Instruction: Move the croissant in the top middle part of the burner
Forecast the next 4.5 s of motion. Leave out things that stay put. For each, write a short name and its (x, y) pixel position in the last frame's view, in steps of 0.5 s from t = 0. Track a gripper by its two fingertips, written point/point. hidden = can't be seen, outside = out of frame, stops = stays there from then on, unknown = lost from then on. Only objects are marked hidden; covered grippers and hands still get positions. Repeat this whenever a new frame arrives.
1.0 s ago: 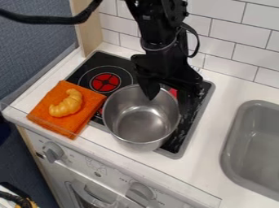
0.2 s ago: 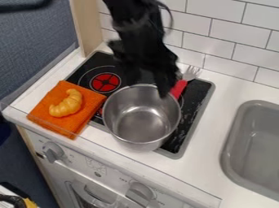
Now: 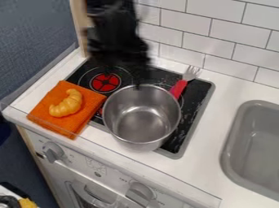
yellow toy croissant: (68, 104) (68, 104) (68, 104) (68, 104) (68, 104) (66, 99) (64, 70) (120, 64) (135, 73) (147, 80)
black robot gripper: (107, 76)/(138, 89) (53, 78)/(81, 88) (47, 90)/(72, 101) (51, 97)/(76, 108) (56, 104)/(80, 116) (58, 100)/(78, 110) (56, 71)/(78, 78) (111, 65)/(133, 73) (126, 74)/(150, 82) (137, 81)/(163, 90)

